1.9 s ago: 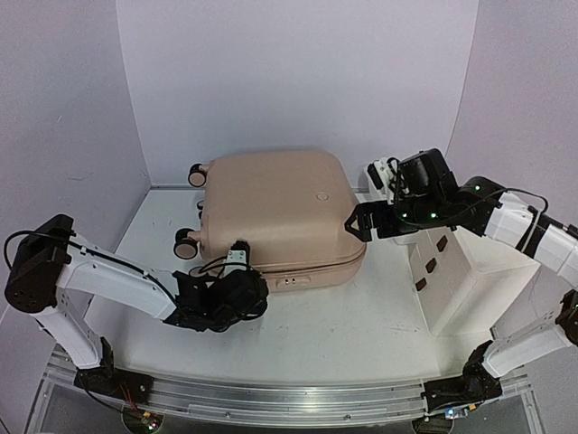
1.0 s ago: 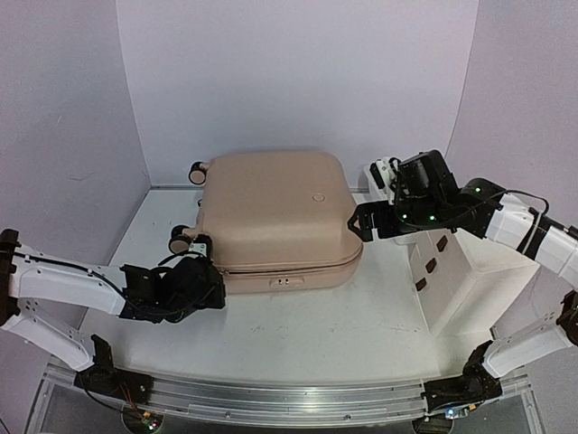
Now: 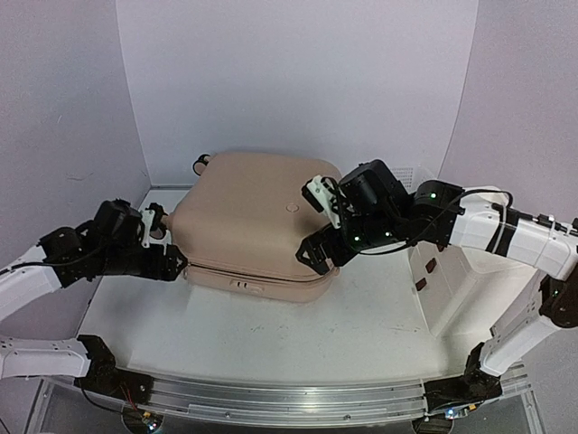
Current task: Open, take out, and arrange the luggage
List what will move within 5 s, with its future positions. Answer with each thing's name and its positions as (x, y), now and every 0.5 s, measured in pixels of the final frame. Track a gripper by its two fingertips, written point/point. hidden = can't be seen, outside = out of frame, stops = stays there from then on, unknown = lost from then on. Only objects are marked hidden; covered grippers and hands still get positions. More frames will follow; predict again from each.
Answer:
pink hard-shell suitcase: (254, 226) (254, 226) (254, 226) (264, 229) (274, 231) stops
robot's left gripper: (155, 259)/(185, 262) (138, 179)/(161, 168) (165, 218)/(178, 205) (180, 231)/(186, 224) (199, 245)/(204, 233) (198, 268)/(205, 261) (201, 268)/(207, 257) (198, 266)/(205, 248) (193, 266)/(199, 249) (193, 266)/(199, 248) (188, 265)/(194, 248)
robot's right gripper: (299, 255)/(332, 233) (287, 258)/(319, 235) (278, 256)/(310, 231) (259, 267)/(289, 237) (238, 282)/(244, 233) (230, 291)/(232, 242) (218, 296)/(216, 246) (207, 302)/(206, 254) (201, 285)/(206, 244) (190, 284)/(196, 240) (183, 270)/(186, 247)

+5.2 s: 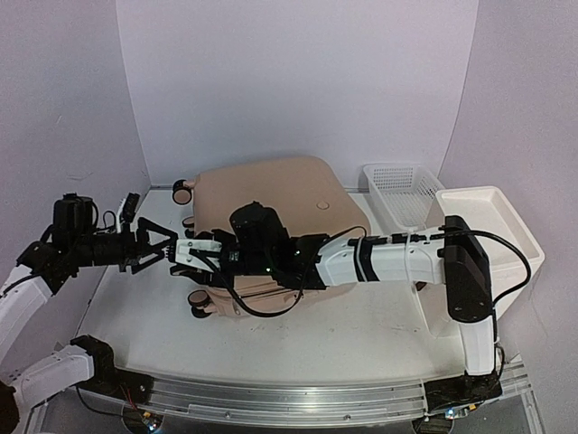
pink hard-shell suitcase: (275, 232) (275, 232) (284, 227) (293, 224) (296, 223) (299, 222) (303, 221) (305, 221) stops
robot's left gripper: (165, 253)/(177, 237) (155, 286)/(171, 270) (197, 304)/(210, 307) (218, 288)/(235, 292) (226, 284)/(244, 286) (224, 275)/(244, 276) (233, 268)/(246, 266) (230, 271)/(249, 271) (234, 275)/(257, 281) (236, 271)/(246, 272) (235, 272)/(235, 272)
robot's right gripper: (185, 270)/(187, 247) (186, 265)/(190, 242) (191, 244)/(198, 224) (196, 238)/(204, 218) (198, 233)/(207, 214) (201, 230)/(211, 212) (204, 227)/(214, 209) (206, 227)/(216, 209) stops

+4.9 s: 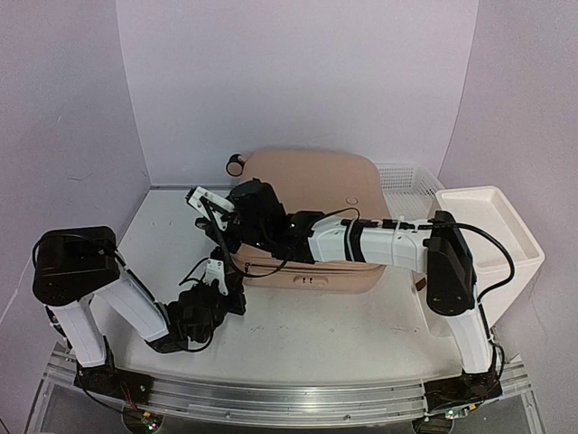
robot's left gripper: (239, 272)/(239, 272) (225, 270)/(237, 272) (242, 274)/(250, 273) (251, 273)/(254, 272) (250, 271)/(253, 270) (251, 270)/(253, 267) (245, 269)/(251, 266) (238, 267)/(249, 266) (254, 279)/(267, 280) (256, 270)/(265, 270) (254, 270)/(255, 270)

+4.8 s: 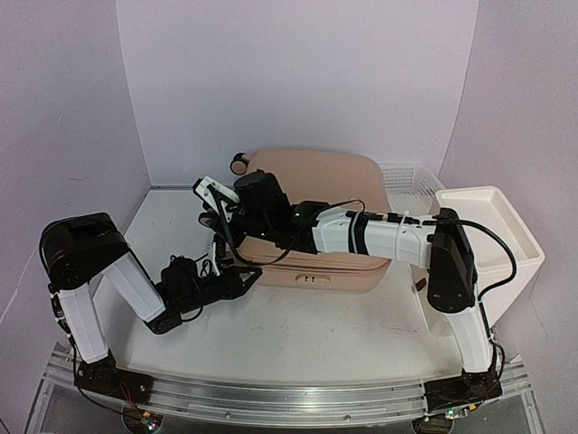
pink hard-shell suitcase: (312, 220) (312, 220) (309, 223) (311, 230) (310, 233) (307, 234) (310, 232) (318, 231) stops
robot's left gripper: (256, 270)/(259, 269) (243, 267)/(243, 267) (224, 259)/(224, 259) (228, 255)/(228, 255) (215, 231)/(215, 231) (213, 219)/(214, 219) (224, 204)/(224, 204) (220, 199)/(226, 194) (178, 191)/(192, 179) (202, 229)/(206, 231) (247, 259)/(251, 268)
robot's right gripper: (210, 221)/(223, 204) (210, 222)/(222, 205) (214, 231)/(222, 213) (233, 254)/(234, 236) (253, 273)/(252, 254) (255, 274)/(253, 255) (258, 268)/(257, 249) (261, 265)/(261, 248) (252, 259)/(257, 245) (252, 244)/(266, 230) (321, 222)/(352, 202)

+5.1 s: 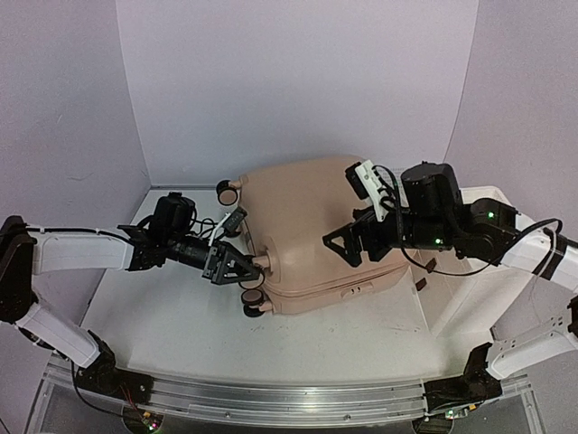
pink hard-shell suitcase: (321, 233) (321, 233) (320, 227) (301, 207) (294, 199) (293, 197) (293, 197) (293, 197) (291, 197) (287, 193) (286, 193)
robot's left gripper: (255, 267)/(259, 275) (260, 269)/(263, 273) (244, 201)/(251, 203) (207, 137)/(216, 134) (199, 121)/(208, 116) (200, 119)/(209, 113) (201, 119)/(209, 112) (201, 121)/(209, 114) (141, 164)/(167, 150) (206, 271)/(231, 257) (238, 267)/(254, 259)
robot's right gripper: (325, 239)/(356, 218) (348, 261)/(379, 236) (388, 242)/(416, 204) (378, 192)/(408, 165) (343, 141)/(368, 142) (348, 130)/(362, 133) (340, 115)/(356, 117) (342, 113)/(343, 113) stops

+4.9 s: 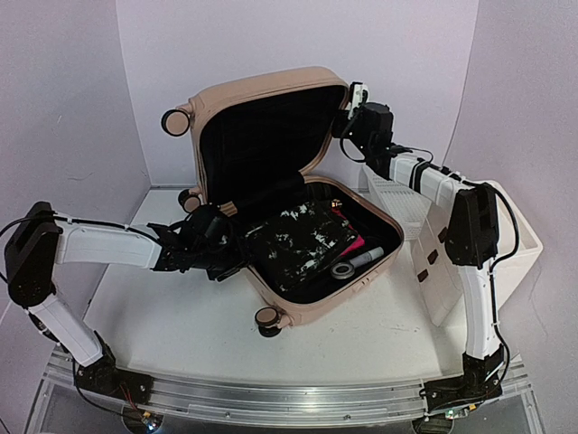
pink hard-shell suitcase: (286, 193) (284, 192) (282, 191) (275, 186) (265, 180) (249, 173) (241, 173) (236, 175) (237, 173) stops
robot's left gripper: (239, 267)/(256, 257) (219, 242)/(226, 238) (231, 254)/(251, 245) (221, 245)/(226, 242) (196, 224)/(198, 223) (180, 212)/(182, 211) (177, 206)/(179, 206) (176, 203)/(179, 202) (153, 201)/(176, 194) (208, 111)/(222, 108) (209, 92)/(228, 91)
robot's right gripper: (339, 113)/(340, 113) (338, 110)/(339, 111) (337, 111)/(338, 111) (341, 111)/(342, 111) (335, 109)/(336, 109) (321, 112)/(322, 112) (303, 126)/(322, 126) (298, 144)/(327, 142) (300, 110)/(327, 116) (299, 114)/(326, 119) (306, 136)/(336, 135)

